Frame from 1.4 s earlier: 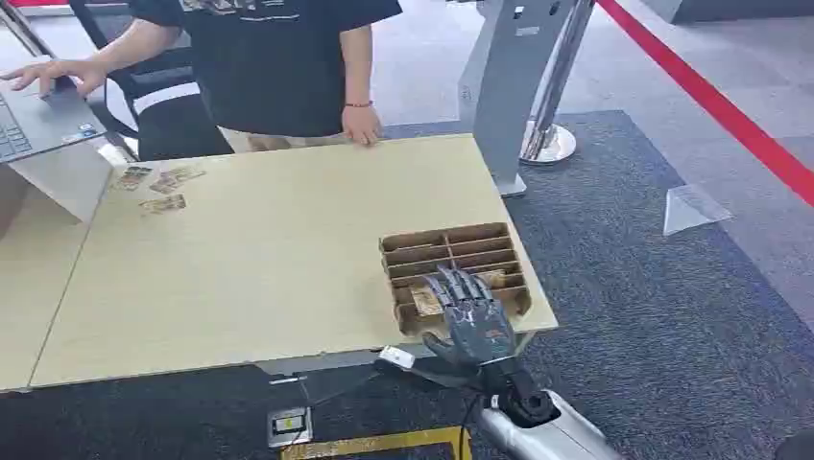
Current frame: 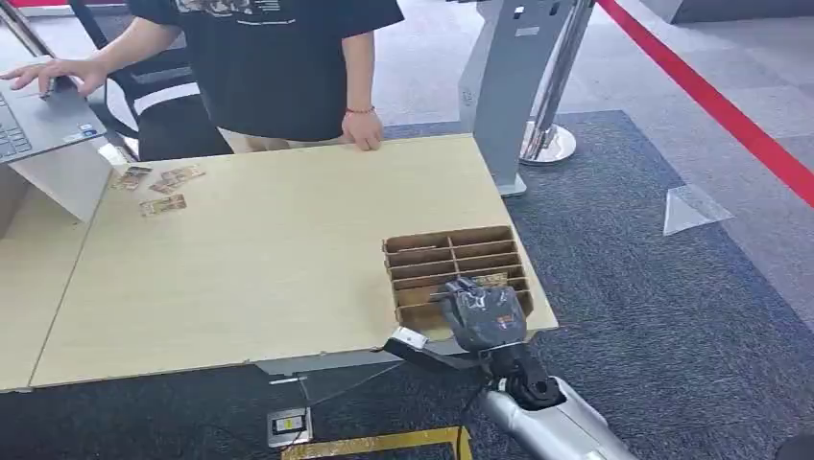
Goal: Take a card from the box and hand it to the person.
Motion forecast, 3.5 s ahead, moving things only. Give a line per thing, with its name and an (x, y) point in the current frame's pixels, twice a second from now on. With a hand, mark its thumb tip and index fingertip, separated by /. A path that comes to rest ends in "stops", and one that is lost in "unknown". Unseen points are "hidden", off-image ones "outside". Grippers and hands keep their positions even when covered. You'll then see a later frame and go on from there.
small printed card: (432, 297) (445, 294) (446, 284) (534, 190) (614, 99) (583, 104) (527, 116) (495, 128)
robot hand: (444, 305)/(439, 292) (446, 300)/(442, 289) (447, 291)/(445, 279) (539, 196)/(534, 184) (624, 104)/(615, 91) (590, 108)/(582, 96) (536, 120)/(528, 107) (507, 131)/(504, 119)
human hand on the right: (346, 139)/(362, 149) (347, 139)/(365, 150) (344, 139)/(363, 150) (348, 134)/(364, 142) (353, 116)/(366, 122) (358, 49)/(371, 56) (430, 68)/(439, 82) (493, 123)/(482, 142)

